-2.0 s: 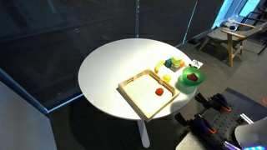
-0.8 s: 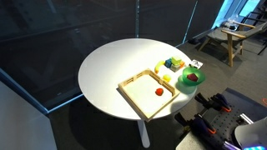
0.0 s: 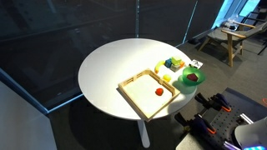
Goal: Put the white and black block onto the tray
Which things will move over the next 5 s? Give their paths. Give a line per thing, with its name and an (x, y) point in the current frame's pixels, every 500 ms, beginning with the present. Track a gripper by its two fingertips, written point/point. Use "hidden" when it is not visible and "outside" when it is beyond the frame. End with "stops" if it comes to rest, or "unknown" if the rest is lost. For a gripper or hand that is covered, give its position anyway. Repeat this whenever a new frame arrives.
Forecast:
gripper: outside/(263, 19) (254, 13)/(240, 19) (233, 20)/(220, 24) (222, 32)/(210, 34) (219, 38)/(208, 40) (218, 37)/(206, 39) (218, 37)/(206, 39) (217, 39)/(205, 41) (211, 45)/(200, 48) (207, 49)/(197, 53) (203, 53)/(194, 57)

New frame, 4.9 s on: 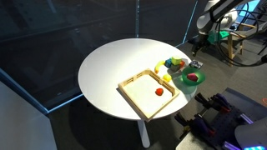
white and black block: (196, 65) (196, 65) (196, 65) (196, 65) (196, 65) (196, 65) (197, 66) (196, 64) (195, 61) (191, 57) (184, 55)
gripper: (204, 53)/(195, 56) (200, 56)/(193, 60) (199, 57)/(193, 61) (199, 58)/(193, 63) (198, 60)/(192, 65) (198, 62)/(193, 67) (198, 65)/(196, 67) (197, 63)/(196, 63) (197, 58)/(196, 58) (194, 54)/(192, 54) (186, 50)/(185, 51)

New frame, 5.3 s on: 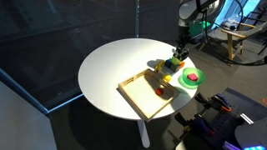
white and black block: (181, 54) (178, 57) (178, 57) (176, 56) (170, 54) (165, 58) (160, 61) (154, 66) (151, 72) (150, 75) (149, 77)
gripper: (183, 51)/(181, 52) (180, 53)/(178, 54) (180, 54)/(178, 55) (178, 53)/(177, 54) (172, 50)/(171, 51) (168, 53)/(166, 55) (162, 57)/(160, 58) (156, 62)/(155, 63) (153, 68)/(152, 70) (151, 72)/(149, 73) (149, 74)/(148, 75)

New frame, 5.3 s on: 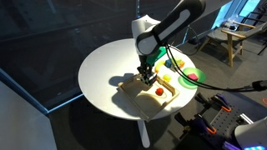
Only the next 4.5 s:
gripper: (151, 73)/(147, 76) (153, 69)/(144, 76) (154, 64)/(144, 71) (156, 60)/(147, 67) (159, 52)/(148, 59) (161, 43)/(150, 49) (171, 37)/(160, 42) (182, 34)/(170, 41) (189, 35)/(177, 42) (190, 36)/(178, 43)

